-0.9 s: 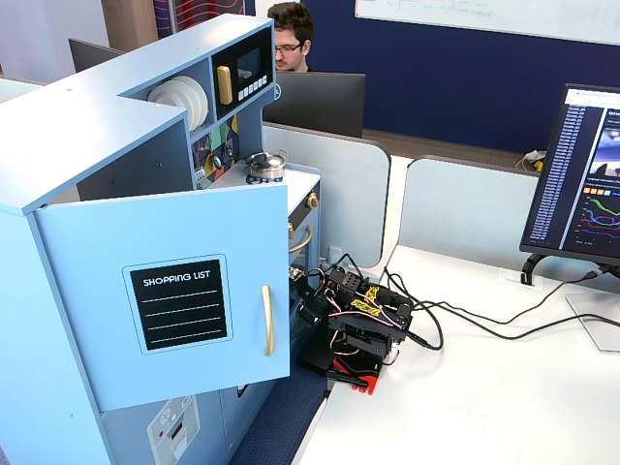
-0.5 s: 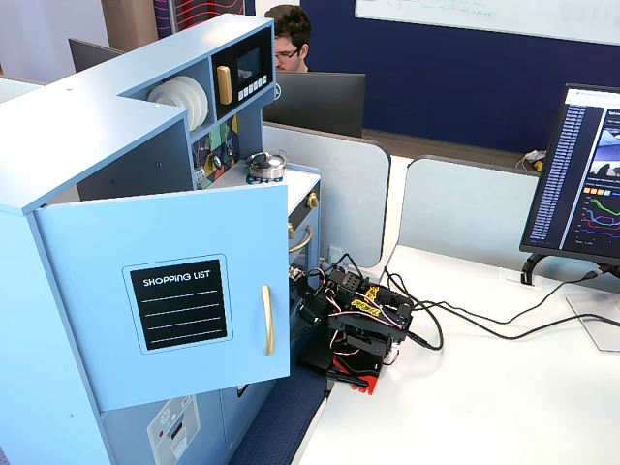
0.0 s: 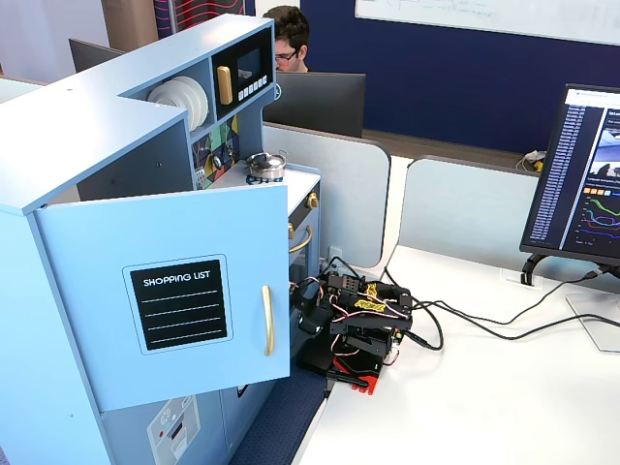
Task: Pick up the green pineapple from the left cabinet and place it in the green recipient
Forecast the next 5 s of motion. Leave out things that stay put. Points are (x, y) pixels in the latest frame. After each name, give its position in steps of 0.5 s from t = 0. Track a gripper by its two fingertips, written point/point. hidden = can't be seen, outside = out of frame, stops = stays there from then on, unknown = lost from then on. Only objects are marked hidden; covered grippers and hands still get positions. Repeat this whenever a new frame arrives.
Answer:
green toy pineapple: hidden hidden hidden hidden hidden hidden hidden hidden hidden (242, 187) (228, 184)
black robot gripper: (270, 334)/(272, 329) (246, 326)/(246, 321) (211, 304)/(213, 293) (191, 305)/(195, 289) (170, 305)/(176, 284) (156, 306)/(163, 285) (150, 305)/(156, 288) (158, 294)/(163, 282) (208, 271)/(213, 261) (231, 217)/(238, 209) (224, 190)/(232, 183)

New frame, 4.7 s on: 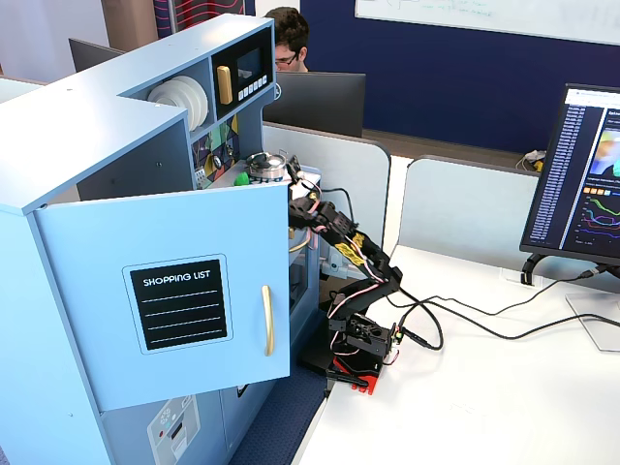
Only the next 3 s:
green toy pineapple: (242, 187) (219, 182) (204, 179) hidden hidden hidden hidden
black robot gripper: (237, 194)/(245, 187) (214, 188)/(223, 181) (201, 183)/(212, 175) (218, 192)/(231, 181) (249, 233)/(258, 225) (265, 297)/(270, 292) (269, 313)/(272, 308)

